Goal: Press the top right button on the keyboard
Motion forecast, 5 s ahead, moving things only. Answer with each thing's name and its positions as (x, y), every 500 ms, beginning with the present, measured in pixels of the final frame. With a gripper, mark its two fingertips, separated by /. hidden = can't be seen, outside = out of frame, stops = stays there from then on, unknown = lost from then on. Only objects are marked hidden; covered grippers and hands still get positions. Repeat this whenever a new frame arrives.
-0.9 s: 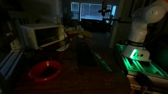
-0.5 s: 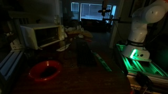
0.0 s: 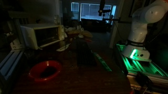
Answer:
black robot gripper: (100, 16)/(101, 16) (91, 21)/(91, 21) (89, 28)/(89, 27) (88, 31)/(89, 31) (87, 35)/(87, 35) (84, 39)/(85, 39) (83, 44)/(83, 43) (81, 44)/(82, 44) (82, 42)/(82, 42) (82, 40)/(83, 40) (83, 38)/(83, 38)

